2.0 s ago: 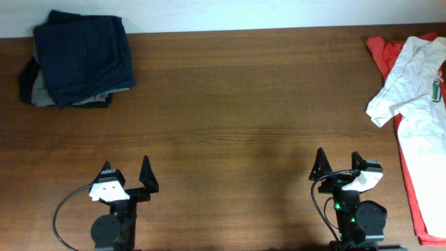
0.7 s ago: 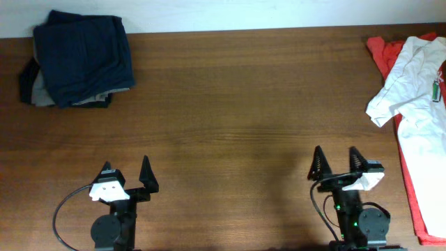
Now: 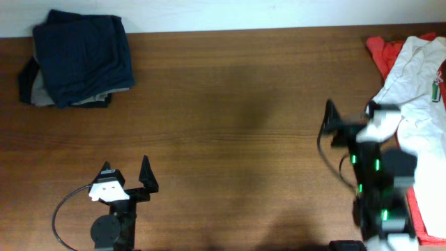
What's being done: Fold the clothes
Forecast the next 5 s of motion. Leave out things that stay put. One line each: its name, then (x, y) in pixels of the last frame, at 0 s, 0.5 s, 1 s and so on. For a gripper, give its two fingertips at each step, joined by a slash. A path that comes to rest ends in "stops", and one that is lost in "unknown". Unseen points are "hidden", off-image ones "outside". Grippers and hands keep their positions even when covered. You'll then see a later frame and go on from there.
white T-shirt with robot print: (422, 125) (422, 125) (422, 125) (422, 125) (422, 125) (422, 124) (353, 123) (267, 122) (232, 122) stops
robot's left gripper: (110, 163)/(144, 158) (110, 163)/(144, 159) (110, 163)/(144, 158) (110, 163)/(144, 158) (110, 163)/(144, 158) (110, 163)/(144, 158) (110, 163)/(144, 158) (110, 163)/(144, 158) (110, 163)/(144, 158) (117, 154)/(151, 157) (114, 119)/(148, 117)
robot's right gripper: (330, 101)/(370, 102) (395, 75)/(431, 90) (387, 99)/(416, 119) (425, 113)/(439, 128) (417, 121)/(425, 129) (423, 123)/(423, 123) (345, 29)/(345, 29) (178, 92)/(205, 89) (302, 83)/(340, 99) (305, 77)/(343, 92) (304, 87)/(341, 102)

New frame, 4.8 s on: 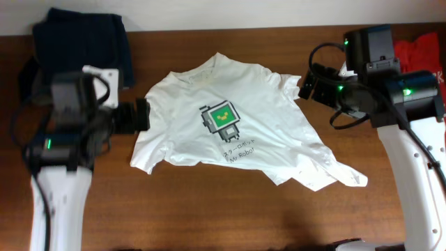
white T-shirt with robot print: (232, 122) (232, 122) (230, 122) (228, 123) (226, 126) (223, 123) (222, 97) (247, 111) (263, 119) (263, 119) (242, 122)
robot's left gripper: (110, 112)/(149, 112) (129, 142)/(159, 138) (141, 146)/(141, 146) (137, 149)/(137, 149) (137, 149)/(137, 149) (129, 134)/(129, 134) (51, 98)/(51, 98) (105, 53)/(108, 52) (160, 84)/(174, 81) (202, 127)/(202, 127) (137, 135)/(137, 135)
robot's right gripper: (303, 83)/(341, 99) (304, 87)/(341, 102) (306, 148)/(342, 162) (268, 177)/(286, 182) (269, 182)/(282, 187) (309, 135)/(309, 135) (427, 61)/(428, 61) (359, 31)/(360, 31) (346, 60)/(382, 72) (370, 118)/(370, 118) (341, 114)/(367, 124)

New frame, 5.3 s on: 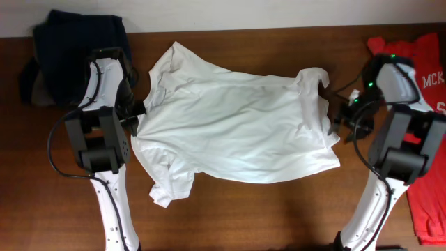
white T-shirt with robot print: (225, 125) (226, 123) (252, 120) (252, 120) (262, 124) (279, 130) (279, 130) (262, 128) (268, 115) stops
robot's left gripper: (136, 133)/(136, 133) (136, 133)/(136, 133) (142, 94)/(148, 92) (166, 106)/(174, 105) (166, 106)/(174, 105) (195, 174)/(217, 173) (191, 180)/(208, 177) (166, 158)/(166, 158) (172, 100)/(172, 100) (172, 66)/(186, 63) (196, 75)/(209, 75)
robot's right gripper: (329, 134)/(343, 142) (338, 136)/(338, 136) (369, 112)/(402, 130) (364, 129)/(382, 140) (369, 148)/(369, 148) (409, 158)/(409, 158) (406, 155)/(407, 156) (404, 158)/(404, 158) (398, 130)/(398, 130) (390, 101)/(420, 123) (333, 74)/(363, 87)

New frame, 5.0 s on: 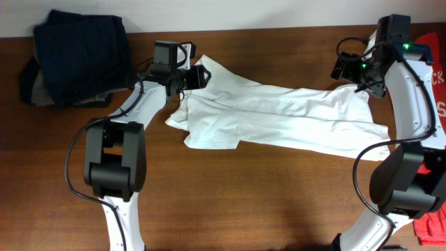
white T-shirt with robot print: (272, 115) (272, 115) (272, 115) (272, 115) (272, 115) (272, 113) (272, 114) (273, 123) (273, 124) (268, 123) (258, 121)
robot's left gripper: (196, 74)/(209, 74) (189, 86)/(204, 86) (198, 89)/(200, 89) (199, 67)/(199, 67) (197, 67)/(197, 67) (197, 67)/(197, 67) (186, 74)/(186, 74) (177, 111)/(177, 111) (200, 102)/(200, 102) (166, 103)/(166, 103) (139, 115)/(145, 112)
robot's right gripper: (333, 73)/(363, 86) (337, 78)/(369, 91) (337, 78)/(369, 91) (344, 67)/(372, 77) (362, 95)/(377, 102) (370, 92)/(370, 92) (382, 100)/(382, 100) (386, 118)/(386, 118) (347, 104)/(371, 117) (303, 124)/(324, 130) (340, 119)/(372, 130)

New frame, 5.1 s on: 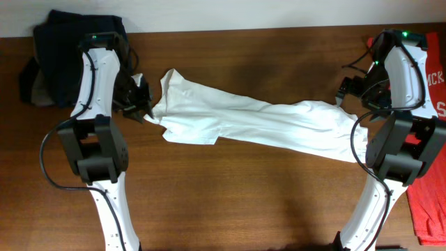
white T-shirt with robot print: (255, 121) (255, 121) (255, 120) (256, 119) (256, 119) (251, 118) (255, 121) (266, 123) (275, 123) (282, 123) (252, 120)
robot's left gripper: (144, 120)/(152, 117) (163, 133)/(185, 131) (184, 122)/(184, 122) (183, 93)/(183, 93) (151, 86)/(162, 86) (191, 101)/(191, 101) (167, 104)/(167, 104) (135, 69)/(157, 67) (138, 70)/(169, 67) stops
robot's right gripper: (338, 107)/(369, 120) (335, 101)/(364, 116) (335, 101)/(364, 116) (335, 101)/(364, 116) (334, 105)/(364, 120) (313, 104)/(342, 114) (320, 135)/(323, 135) (370, 119)/(401, 137) (345, 133)/(367, 148) (378, 129)/(379, 129) (272, 114)/(290, 118)

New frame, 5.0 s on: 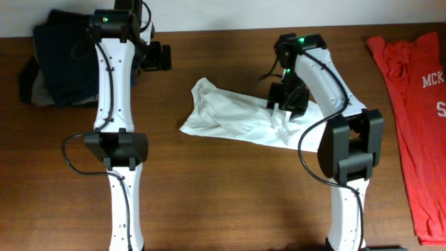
robot's left gripper: (139, 70)/(171, 67) (139, 70)/(171, 67) (139, 70)/(171, 67) (139, 70)/(171, 67) (146, 70)/(176, 66) (190, 97)/(210, 95) (202, 108)/(218, 108) (182, 82)/(183, 82) (248, 107)/(272, 118) (257, 102)/(275, 107) (253, 96)/(265, 100)
robot's right gripper: (272, 114)/(290, 118) (310, 122)/(317, 122) (281, 133)/(285, 134) (288, 108)/(288, 108) (266, 77)/(290, 83) (365, 61)/(393, 83) stops

